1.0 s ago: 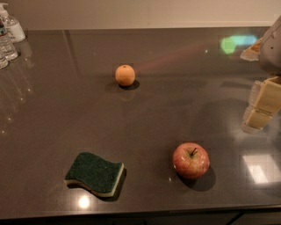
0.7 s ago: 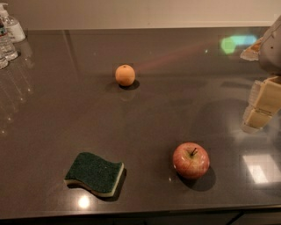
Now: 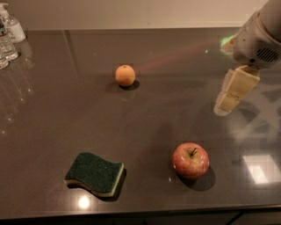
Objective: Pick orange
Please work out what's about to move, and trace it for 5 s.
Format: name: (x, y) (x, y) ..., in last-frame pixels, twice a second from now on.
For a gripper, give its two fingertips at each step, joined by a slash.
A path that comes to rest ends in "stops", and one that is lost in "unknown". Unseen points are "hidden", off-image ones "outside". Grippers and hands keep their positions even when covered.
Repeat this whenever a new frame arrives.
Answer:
orange: (125, 76) (125, 76) (125, 76) (125, 76) (125, 76) (125, 76) (125, 76) (125, 76) (125, 76) (125, 74) (125, 67)
robot gripper: (220, 113)/(223, 50) (198, 106)/(204, 51) (177, 98)/(188, 51) (162, 95)/(175, 53) (151, 92)/(164, 54) (140, 90)/(155, 55) (133, 89)/(147, 57) (125, 88)/(138, 59) (119, 88)/(128, 63) (120, 83)/(125, 67) (121, 76)/(125, 59)

